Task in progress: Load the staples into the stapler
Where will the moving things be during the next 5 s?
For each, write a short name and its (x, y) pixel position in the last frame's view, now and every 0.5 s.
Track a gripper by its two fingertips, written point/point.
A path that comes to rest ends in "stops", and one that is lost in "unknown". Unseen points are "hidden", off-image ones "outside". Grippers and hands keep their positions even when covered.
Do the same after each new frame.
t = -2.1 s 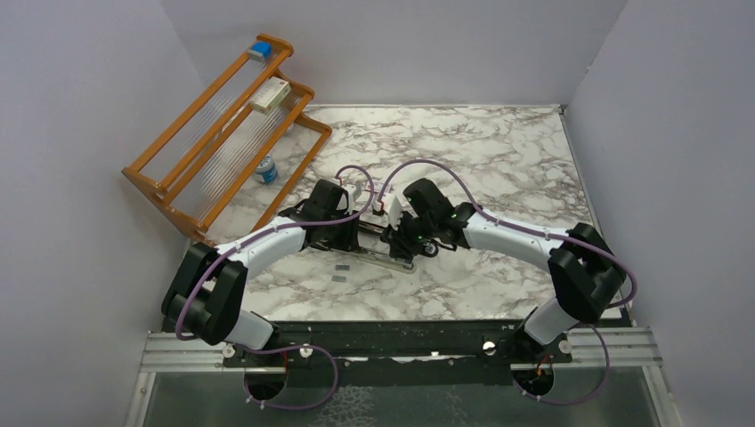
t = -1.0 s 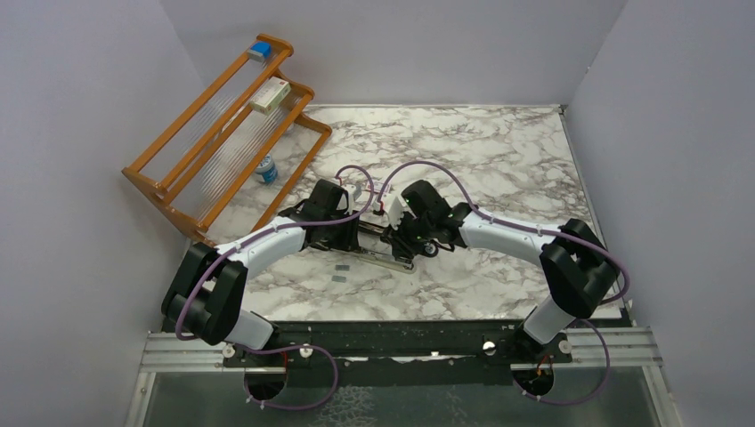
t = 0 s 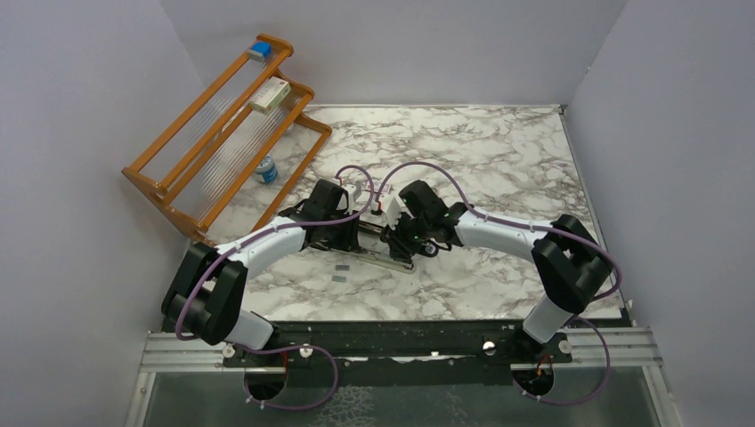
robot's left gripper: (348, 244)/(358, 247) (348, 244)/(358, 247) (348, 244)/(358, 247) (348, 244)/(358, 247) (348, 244)/(358, 247) (348, 244)/(358, 247) (348, 244)/(358, 247) (346, 243)/(359, 246) (350, 233)/(368, 236) (368, 250)/(389, 253) (362, 257)/(386, 259)

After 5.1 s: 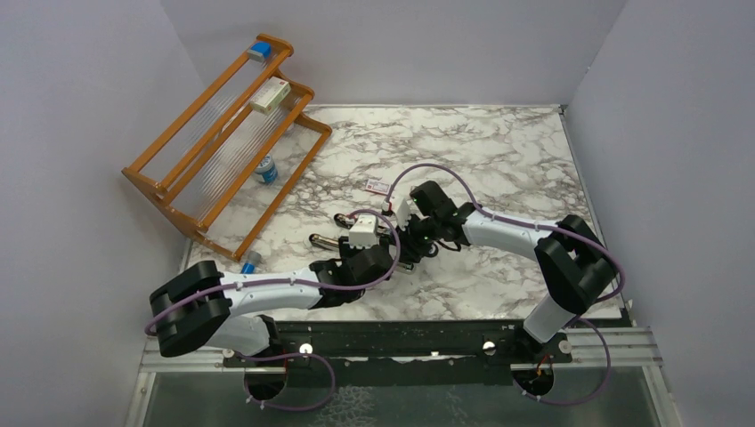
robot's left gripper: (363, 257)/(386, 259) (367, 257)/(391, 258) (371, 255)/(395, 255) (370, 257)/(395, 258) (371, 257)/(396, 258) (367, 257)/(391, 256) (364, 253)/(388, 252) (345, 230)/(370, 227) (329, 235)/(353, 231) stops
robot's right gripper: (399, 260)/(404, 250) (399, 260)/(404, 250) (399, 260)/(404, 250) (399, 260)/(404, 250) (399, 260)/(404, 250) (399, 260)/(404, 250) (399, 260)/(404, 250) (396, 252)/(401, 241) (383, 255)/(387, 244) stops

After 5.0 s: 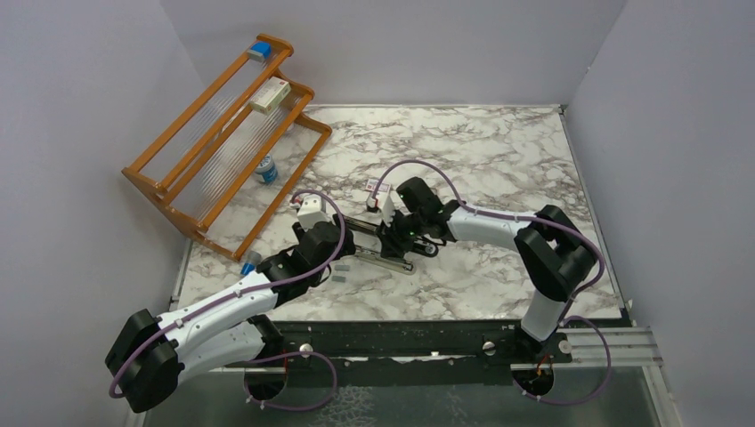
robot's left gripper: (327, 237)/(351, 233) (326, 237)/(350, 233) (325, 238)/(349, 234) (323, 231)/(347, 227) (300, 199)/(325, 198) (293, 195)/(319, 196) (290, 194)/(316, 194) stops
robot's right gripper: (381, 256)/(386, 245) (389, 259)/(393, 248) (396, 259)/(400, 248) (397, 254)/(403, 242) (375, 282)/(378, 270) (362, 288)/(364, 275) (353, 292)/(354, 280) (344, 286)/(345, 275) (341, 284)/(342, 274) stops

